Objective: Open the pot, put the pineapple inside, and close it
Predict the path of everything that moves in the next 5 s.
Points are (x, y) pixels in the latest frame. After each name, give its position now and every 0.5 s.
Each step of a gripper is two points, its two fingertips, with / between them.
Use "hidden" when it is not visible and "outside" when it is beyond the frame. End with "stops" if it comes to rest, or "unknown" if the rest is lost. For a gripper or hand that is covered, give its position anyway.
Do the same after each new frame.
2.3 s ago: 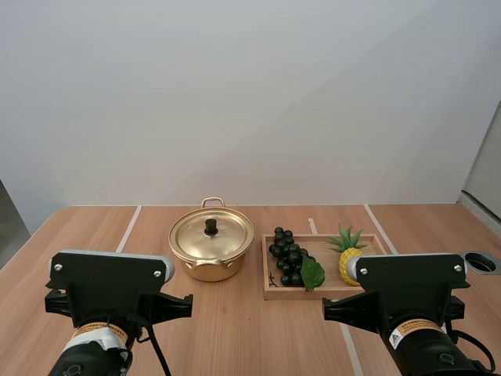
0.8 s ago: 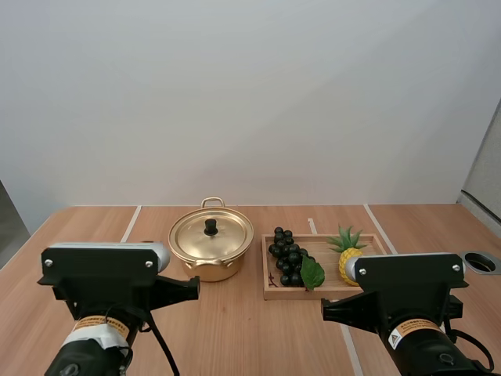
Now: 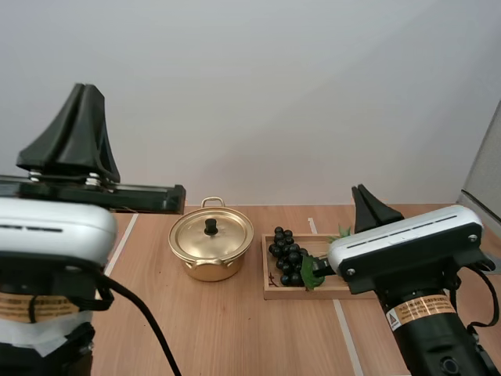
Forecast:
robot's left gripper: (94, 101)/(94, 101) outside outside outside (147, 39)/(147, 39) (186, 124)/(186, 124) (193, 191)/(193, 191) (189, 191)/(217, 205) (193, 215)/(219, 228) (205, 222)/(229, 235) (202, 218)/(226, 233)
robot's right gripper: (360, 195)/(361, 195) (474, 83)/(474, 83) outside outside (433, 57)/(433, 57) (399, 119)/(399, 119) (391, 152)/(391, 152) (388, 174)/(388, 174) stops

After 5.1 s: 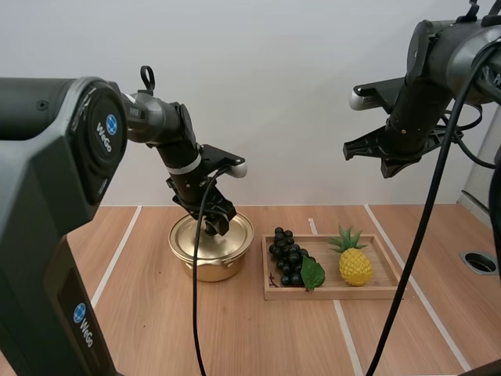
gold pot lid with black knob: (211, 233) (210, 223) (210, 212) (209, 185) hidden hidden hidden hidden hidden hidden hidden
yellow toy pineapple: (352, 258) (352, 258) (352, 258) (352, 258) (352, 258) (352, 258) (352, 258) (352, 258) (353, 258) (354, 236) (335, 157)
robot's left gripper: (202, 218)/(226, 233) (203, 225)/(225, 239) (211, 227)/(220, 233) (208, 156)/(218, 162) outside outside outside outside outside outside outside
robot's right gripper: (387, 172)/(387, 171) (387, 171)/(387, 171) (387, 171)/(387, 171) (386, 168)/(386, 168) (373, 191)/(373, 191) (348, 224)/(386, 221) (341, 260)/(378, 258) (337, 269)/(373, 268) (337, 279)/(369, 278) (340, 266)/(369, 263) (328, 149)/(359, 149)

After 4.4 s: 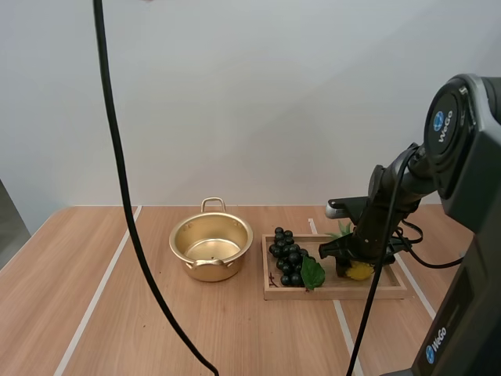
yellow toy pineapple: (354, 254) (352, 167) (264, 116) (238, 170) (212, 224) (210, 239) (212, 244) stops
robot's left gripper: outside outside outside outside outside outside outside outside outside outside (181, 63)/(195, 72)
robot's right gripper: (340, 273)/(369, 270) (334, 180)/(364, 180) (245, 143)/(274, 138) (198, 219)/(222, 207) (203, 255)/(225, 243) (207, 267)/(228, 254) (207, 266)/(229, 253) (197, 247)/(223, 233) (207, 137)/(239, 122) (378, 46)/(379, 46) (391, 84)/(391, 84)

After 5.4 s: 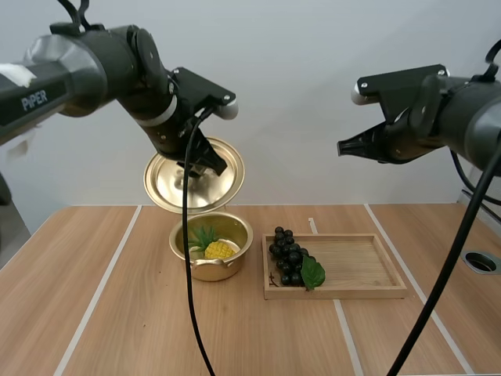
gold pot lid with black knob: (194, 175) (204, 212) (209, 227) (211, 232) stops
robot's left gripper: (193, 164)/(204, 171) (205, 205)/(215, 211) (210, 219)/(220, 224) (211, 224)/(221, 229) (204, 185)/(227, 199) outside/(200, 22) outside outside (69, 85)/(69, 85) (85, 133)/(85, 133) (141, 232)/(141, 232)
robot's right gripper: (381, 151)/(381, 151) (374, 184)/(374, 184) (373, 189)/(373, 189) (373, 190)/(373, 190) (370, 199)/(370, 199) (372, 181)/(372, 180) (398, 113)/(398, 113) (429, 85)/(429, 85) (458, 43)/(459, 43) (391, 125)/(391, 125) (367, 194)/(367, 194)

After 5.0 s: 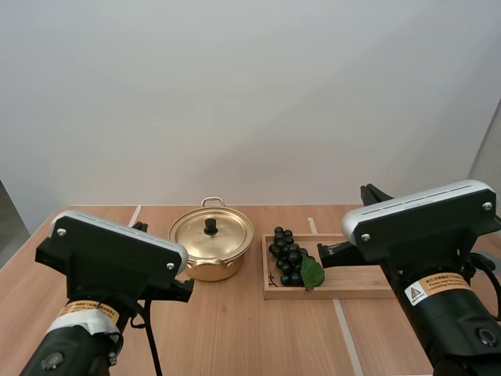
robot's left gripper: (141, 232)/(141, 232) (147, 253)/(147, 253) (149, 264)/(149, 264) (149, 269)/(149, 269) stops
robot's right gripper: (367, 194)/(367, 194) (365, 234)/(365, 234) (360, 280)/(361, 280) (360, 280)/(361, 280) (360, 280)/(360, 280) stops

